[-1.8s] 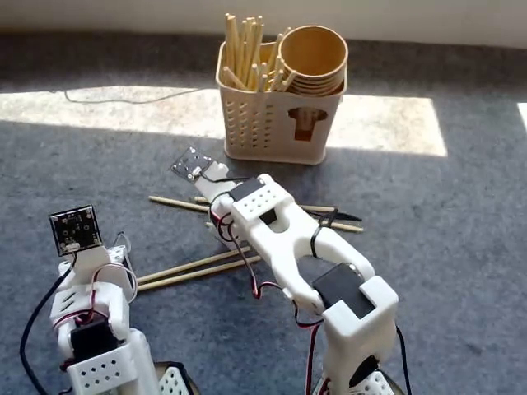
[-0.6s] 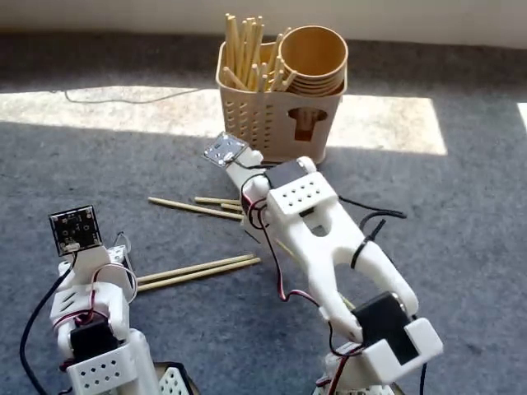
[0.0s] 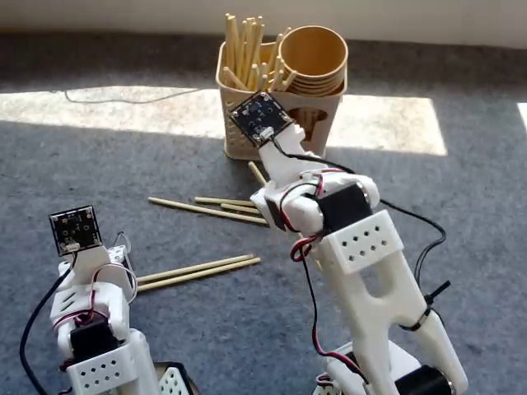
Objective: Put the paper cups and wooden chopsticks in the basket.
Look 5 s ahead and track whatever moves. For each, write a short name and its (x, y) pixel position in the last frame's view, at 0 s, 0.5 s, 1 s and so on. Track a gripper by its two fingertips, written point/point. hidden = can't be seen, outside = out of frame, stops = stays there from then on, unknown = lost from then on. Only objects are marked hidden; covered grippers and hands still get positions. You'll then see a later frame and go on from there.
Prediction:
wooden chopstick: (290, 223) (263, 132) (265, 61) (266, 44) (264, 77) (262, 104) stops
right gripper: (265, 193)/(273, 188) (249, 104)/(257, 101) (246, 30)/(255, 29) (249, 0)/(258, 0) (255, 33)/(264, 32) (258, 61)/(279, 53) (255, 90)/(281, 80) (223, 160)/(244, 149) (211, 197)/(230, 184) (206, 222)/(222, 207) (209, 222)/(225, 207)

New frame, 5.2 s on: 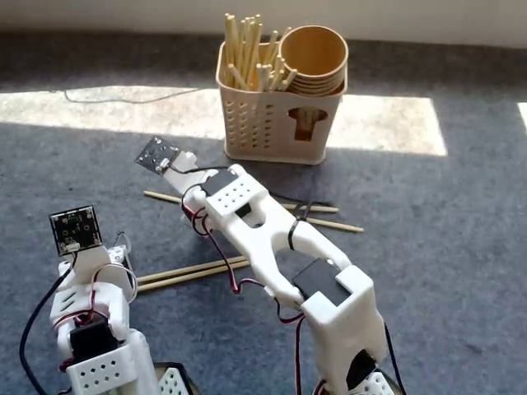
wooden chopstick: (214, 210) (214, 213) (219, 217) (228, 223) (243, 187) (254, 115) (265, 43) (254, 51) (258, 88) (263, 101) (263, 102)
right gripper: (211, 222)/(226, 207) (215, 220)/(224, 211) (220, 222)/(227, 216) (227, 226)/(233, 220) (239, 186)/(246, 182) (241, 102)/(249, 99) (244, 17)/(253, 17) (237, 9)/(246, 7) (240, 48)/(262, 37) (255, 71)/(280, 60) (291, 155)/(306, 150)

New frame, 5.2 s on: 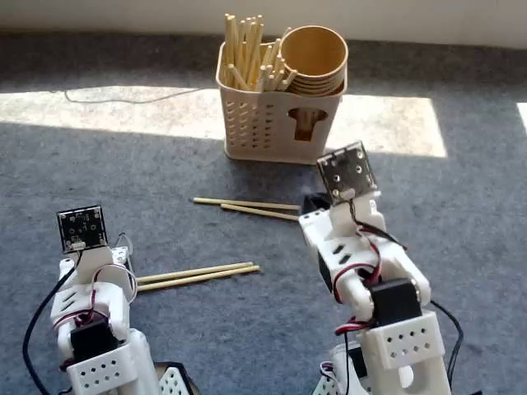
wooden chopstick: (185, 281) (185, 281) (185, 281) (185, 281) (185, 281) (185, 281) (186, 280) (186, 273) stops
left gripper: (94, 261)/(102, 261) (90, 259)/(98, 259) (129, 252)/(137, 255) (155, 253)/(164, 260) (179, 255)/(189, 268) (200, 255)/(210, 274) (208, 258)/(216, 276) (211, 256)/(216, 267) (221, 206)/(225, 212) (235, 123)/(241, 129) (250, 41)/(258, 45)
right gripper: (308, 196)/(318, 193) (333, 242)/(341, 240) (344, 248)/(353, 247) (349, 251)/(357, 250) (356, 251)/(364, 251) (361, 252)/(369, 252) stops

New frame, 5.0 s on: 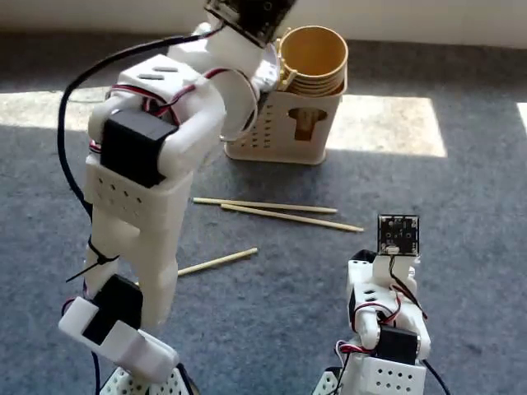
left gripper: (250, 41)/(258, 45) (233, 40)/(245, 44) (216, 38)/(232, 43) (208, 49)/(228, 57) (215, 87)/(236, 98) (225, 135)/(241, 150) (231, 202)/(243, 221) (217, 243)/(226, 262) (212, 254)/(217, 264) (222, 196)/(227, 204) (231, 138)/(237, 145)

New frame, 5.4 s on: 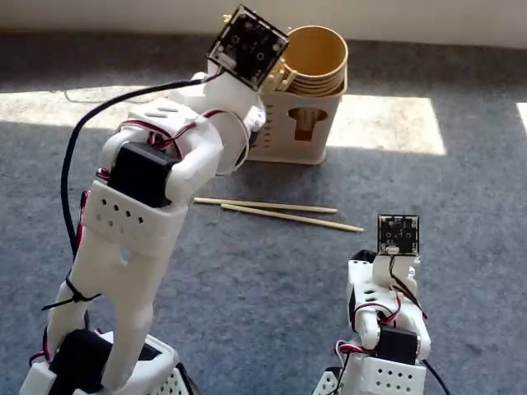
left gripper: (238, 92)/(245, 97) (240, 21)/(248, 23) (230, 0)/(238, 0) (221, 8)/(233, 9) (222, 27)/(241, 30) (224, 47)/(250, 52) (253, 116)/(274, 130) (265, 173)/(279, 193) (266, 194)/(276, 216) (268, 201)/(276, 223) (271, 203)/(278, 224)
right gripper: (361, 252)/(369, 252) (361, 252)/(369, 252) (361, 252)/(369, 252) (361, 252)/(370, 252) (363, 252)/(372, 252) (365, 252)/(373, 253) (379, 252)/(388, 253) (384, 251)/(392, 253) stops

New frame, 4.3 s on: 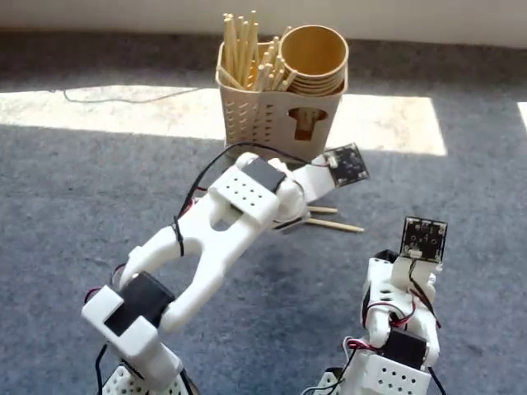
wooden chopstick: (266, 205) (266, 205) (266, 205) (263, 211) (258, 218) (253, 219) stops
wooden chopstick: (292, 218) (292, 218) (292, 218) (283, 223) (269, 224) (250, 231) (246, 233) (245, 231) (245, 230) hidden hidden
left gripper: (267, 201)/(275, 222) (270, 202)/(278, 224) (273, 203)/(280, 225) (274, 212)/(279, 227) (272, 216)/(275, 227) (266, 211)/(273, 228) (274, 212)/(281, 227) (278, 219)/(282, 226) (277, 207)/(281, 214) (273, 161)/(278, 168) (270, 125)/(275, 132)

